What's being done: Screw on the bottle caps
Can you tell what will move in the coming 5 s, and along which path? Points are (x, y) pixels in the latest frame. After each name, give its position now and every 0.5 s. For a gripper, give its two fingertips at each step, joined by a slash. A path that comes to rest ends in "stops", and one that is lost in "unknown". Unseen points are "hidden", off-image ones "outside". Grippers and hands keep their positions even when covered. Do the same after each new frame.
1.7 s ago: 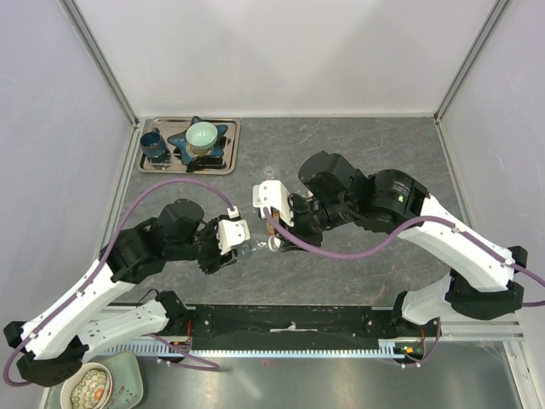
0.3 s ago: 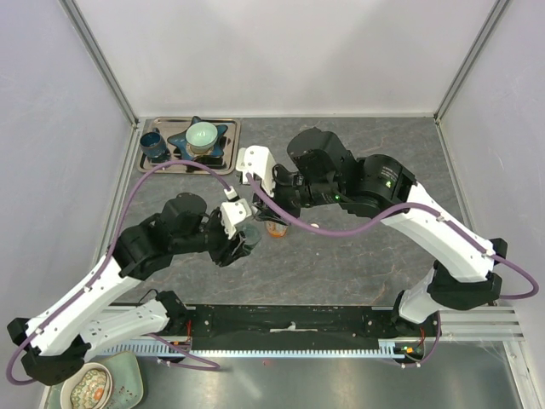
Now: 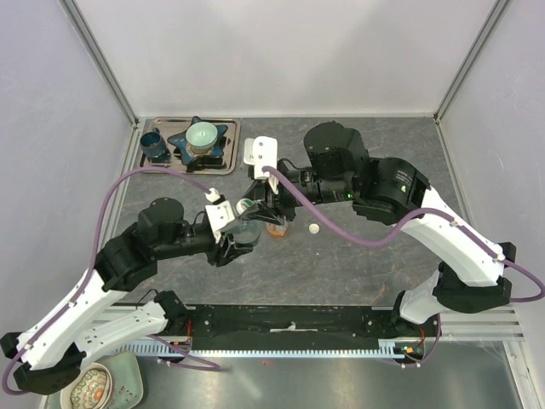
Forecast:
clear bottle with green label: (247, 230) (249, 236) (251, 238) (251, 236) (248, 230) (251, 235) (257, 240) (258, 240) (257, 240) (257, 239) (255, 229)
white cap with green logo: (245, 205) (244, 211) (243, 212) (242, 209) (239, 206) (244, 211) (249, 215) (250, 216) (249, 216) (249, 214) (249, 202)
robot's left gripper: (248, 231)/(255, 247) (258, 233)/(261, 251) (262, 229)/(265, 247) (263, 225)/(266, 243) (262, 221)/(265, 238) (266, 229)/(268, 246) (270, 237)/(270, 254) (270, 238)/(270, 255) (270, 238)/(270, 255) (269, 237)/(269, 255) (264, 226)/(267, 242)
robot's right gripper: (240, 217)/(241, 203) (237, 225)/(236, 210) (235, 228)/(235, 209) (226, 240)/(226, 209) (251, 226)/(259, 185) (260, 229)/(259, 182) (250, 239)/(237, 193) (251, 230)/(239, 198) (249, 227)/(239, 203) (246, 223)/(240, 209) (247, 210)/(245, 196)

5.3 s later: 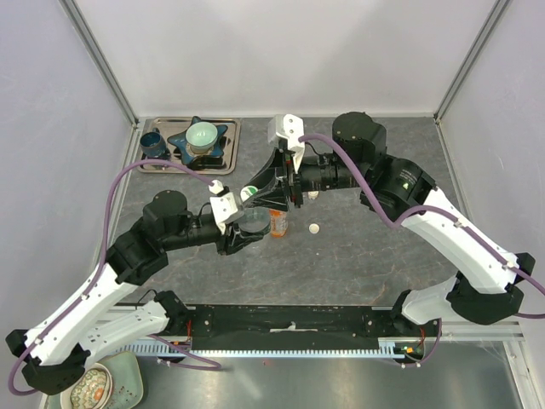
clear bottle with green label: (254, 221) (249, 203) (247, 200) (247, 205) (253, 223) (257, 235) (258, 232) (256, 224) (246, 203) (246, 205) (256, 231)
white cap with green logo: (249, 193) (247, 176) hidden (244, 178) (248, 198) (251, 209) (252, 205) (250, 196) hidden hidden (249, 204)
robot's left gripper: (258, 220)/(263, 235) (248, 203)/(256, 214) (251, 196)/(259, 207) (253, 199)/(260, 211) (264, 226)/(266, 242) (269, 234)/(268, 249) (269, 234)/(269, 249) (267, 224)/(269, 238) (249, 199)/(257, 209) (248, 200)/(256, 210) (267, 231)/(268, 245)
robot's right gripper: (246, 200)/(246, 187) (237, 177)/(245, 168) (229, 179)/(248, 160) (260, 193)/(275, 159) (264, 212)/(258, 171) (252, 217)/(240, 188) (251, 212)/(244, 197) (247, 202)/(243, 187) (234, 175)/(240, 163) (229, 170)/(251, 152) (269, 208)/(281, 156)

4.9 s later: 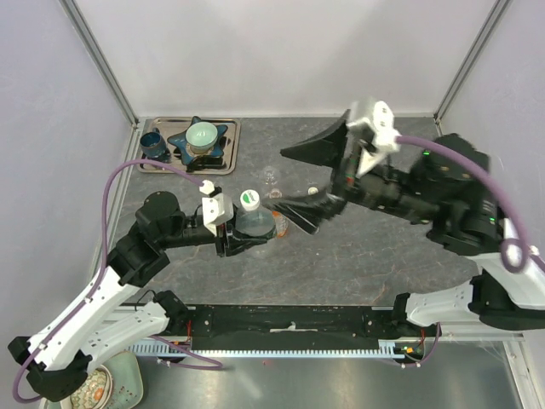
clear bottle with green label: (255, 226) (257, 251) (257, 252) (257, 250) (257, 244) (254, 222) (240, 208) (231, 207) (248, 236) (252, 248) (251, 250)
white cap with green logo: (250, 199) (249, 223) (250, 225) (250, 222) (250, 215) (248, 192) (236, 182) hidden (244, 215) (242, 219) (241, 221)
robot's left gripper: (265, 225)/(267, 239) (269, 258)/(265, 272) (270, 254)/(265, 269) (270, 252)/(266, 267) (270, 246)/(267, 261) (263, 222)/(266, 235) (243, 206)/(250, 217) (238, 203)/(245, 213) (262, 240)/(261, 253) (263, 254)/(259, 268) (263, 255)/(259, 268)
robot's right gripper: (263, 197)/(279, 151) (250, 223)/(248, 179) (249, 227)/(241, 198) (250, 231)/(242, 208) (248, 228)/(244, 213) (244, 198)/(247, 185) (217, 178)/(227, 169) (210, 179)/(241, 154) (274, 223)/(276, 169) (246, 232)/(238, 198) (243, 233)/(235, 203)

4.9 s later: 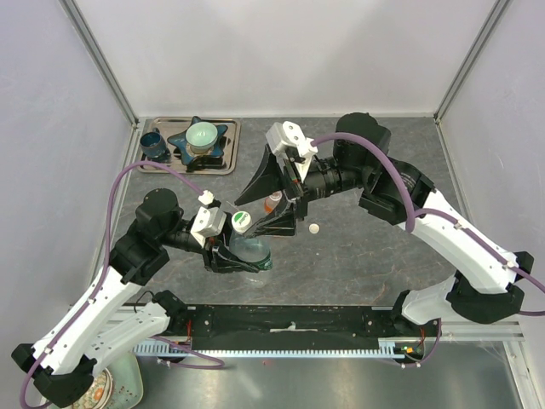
clear bottle with green label: (251, 250) (251, 250) (250, 243) (244, 223) (230, 203) (201, 174) (189, 158) (182, 165) (187, 176) (206, 192) (210, 202)
white cap with green logo: (241, 221) (240, 220) (239, 214) (236, 197) (225, 181) (196, 154) (180, 135) (174, 146) (179, 157) (195, 173) (199, 177)
robot's left gripper: (263, 255)/(259, 268) (262, 255)/(259, 269) (262, 243)/(261, 257) (247, 216)/(253, 227) (232, 205)/(240, 215) (191, 175)/(202, 178) (188, 167)/(197, 169) (183, 175)/(192, 177) (185, 174)/(193, 178) (213, 193)/(217, 202) (217, 201)/(220, 210)
robot's right gripper: (245, 232)/(236, 202) (239, 230)/(233, 210) (237, 219)/(234, 207) (232, 193)/(235, 182) (230, 189)/(244, 162) (254, 169)/(276, 135) (262, 172)/(285, 139) (266, 172)/(289, 141) (258, 178)/(279, 149) (217, 193)/(227, 168) (203, 194)/(207, 171)

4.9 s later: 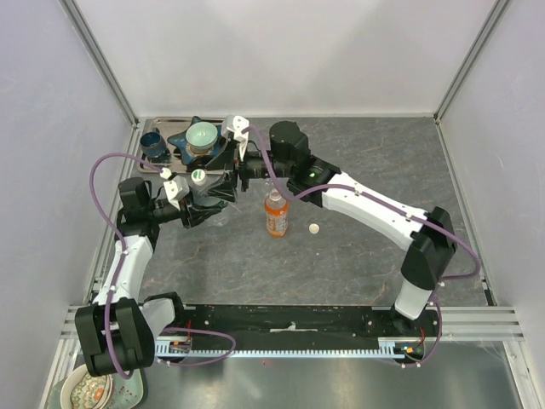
clear bottle with green label: (209, 201) (213, 204) (213, 204) (213, 204) (216, 195) (218, 191) (204, 190) (189, 188) (184, 189) (186, 191) (186, 193)
white cap with green logo: (198, 176) (202, 179) (201, 177) (202, 176) (193, 165) (193, 162) (184, 163) (175, 165) (173, 166) (176, 169) (175, 171)
robot's left gripper: (217, 200)/(220, 209) (221, 206)/(223, 215) (220, 206)/(223, 215) (217, 197)/(225, 222) (203, 188)/(217, 214) (162, 152)/(191, 177) (150, 144)/(184, 163) (159, 151)/(191, 170) (165, 154)/(195, 173) stops
robot's right gripper: (203, 193)/(207, 168) (197, 185)/(199, 172) (196, 186)/(198, 173) (198, 186)/(200, 176) (190, 174)/(193, 164) (190, 171)/(195, 162) (162, 178)/(168, 170) (160, 170)/(168, 162) (167, 171)/(175, 164) (167, 178)/(180, 165) (166, 185)/(184, 168)

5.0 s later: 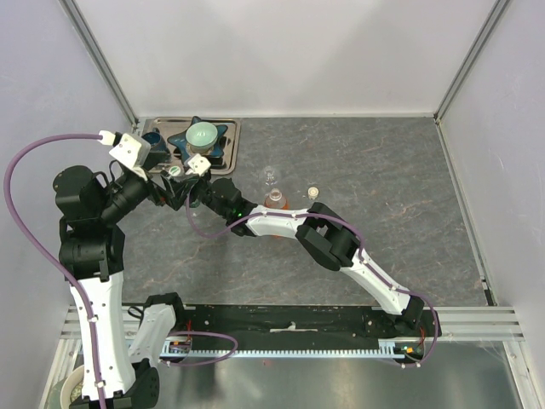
robot's left gripper: (169, 153)/(197, 173) (171, 154)/(199, 173) (170, 149)/(199, 168) (172, 137)/(199, 156) (267, 148)/(282, 179) (324, 181)/(332, 208) (323, 193)/(329, 217) (318, 201)/(320, 218) (316, 207)/(316, 223) (316, 211)/(317, 226) (323, 204)/(323, 219)
robot's right gripper: (166, 185)/(184, 167) (168, 184)/(187, 164) (169, 184)/(187, 161) (192, 184)/(211, 158) (299, 110)/(337, 88) (418, 103)/(454, 107) (393, 75)/(426, 82) (420, 118)/(437, 130) (411, 131)/(426, 142) (408, 130)/(422, 141) (403, 128)/(418, 139)

